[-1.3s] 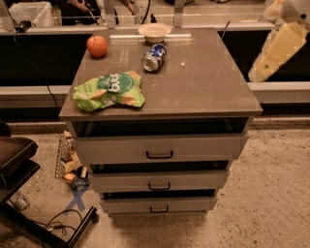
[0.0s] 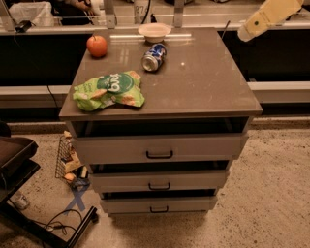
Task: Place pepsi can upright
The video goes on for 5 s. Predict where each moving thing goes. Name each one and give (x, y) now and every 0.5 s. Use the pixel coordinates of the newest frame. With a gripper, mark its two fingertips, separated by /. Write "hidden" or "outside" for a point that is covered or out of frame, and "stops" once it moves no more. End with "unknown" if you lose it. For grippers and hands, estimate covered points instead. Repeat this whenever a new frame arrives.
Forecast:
robot gripper: (241, 38)/(257, 0) (224, 33)/(262, 5) (207, 28)/(267, 11) (195, 24)/(270, 16) (194, 22)/(268, 19) (191, 21)/(260, 28) (178, 26)/(239, 41) (167, 31)/(225, 48) (166, 32)/(223, 50) (157, 36)/(213, 52) (148, 39)/(203, 53)

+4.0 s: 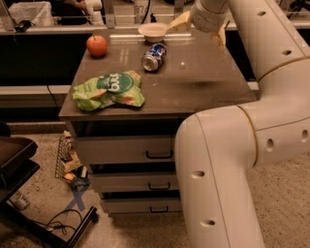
robot gripper: (166, 32)/(223, 50) (157, 36)/(213, 52) (148, 39)/(203, 53) (143, 43)/(196, 55) (144, 46)/(196, 59) (143, 47)/(195, 59) (139, 46)/(191, 58) (134, 45)/(184, 58) (130, 47)/(180, 61) (142, 55)/(173, 62) (145, 57)/(169, 61)

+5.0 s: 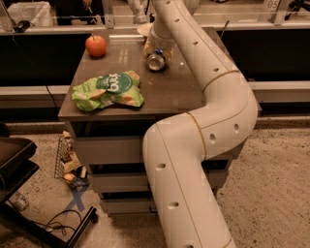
blue pepsi can: (157, 57) (157, 57) (157, 57) (157, 57) (157, 57) (157, 55) (166, 44) (173, 34) (174, 31) (178, 27) (187, 21)
robot gripper: (145, 57)/(169, 61) (145, 57)/(168, 61) (145, 57)/(168, 61) (145, 57)/(168, 61) (145, 57)/(168, 61) (146, 54)/(169, 58) (154, 43)/(178, 46) (160, 32)/(186, 36) (160, 28)/(186, 32) (163, 25)/(191, 29) (172, 20)/(202, 23)

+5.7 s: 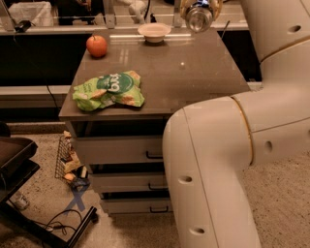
blue pepsi can: (200, 13) (205, 9) (211, 6) (225, 6) (241, 5) (239, 3) (236, 3) (231, 8) (235, 16) (241, 28) (241, 41)
robot gripper: (184, 14)/(216, 15) (189, 9)/(222, 11) (194, 5)/(228, 6) (205, 5)/(240, 1) (221, 4)/(247, 0) (221, 3)/(246, 0) (219, 3)/(241, 0) (216, 8)/(233, 0) (222, 18)/(235, 8) (229, 33)/(239, 19) (229, 48)/(240, 33)

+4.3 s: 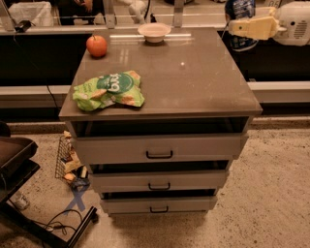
blue pepsi can: (241, 23) (241, 37) (241, 50) (224, 54) (210, 61) (207, 61) (207, 61) (206, 60) (205, 63) (204, 65) (201, 69)
robot gripper: (230, 28)/(239, 15) (229, 43)/(240, 29) (229, 59)/(240, 43) (213, 62)/(225, 48) (199, 68)/(212, 54) (199, 70)/(209, 55) (199, 70)/(209, 54) (199, 70)/(209, 54) (198, 73)/(207, 56) (197, 75)/(205, 58) (195, 79)/(203, 61)

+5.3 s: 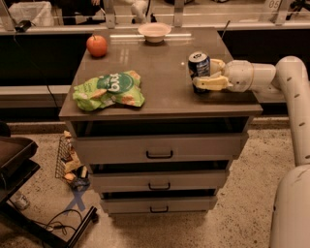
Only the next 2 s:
robot gripper: (194, 82)/(201, 64) (193, 83)/(202, 67) (192, 85)/(202, 66) (191, 87)/(201, 65) (190, 89)/(201, 63)

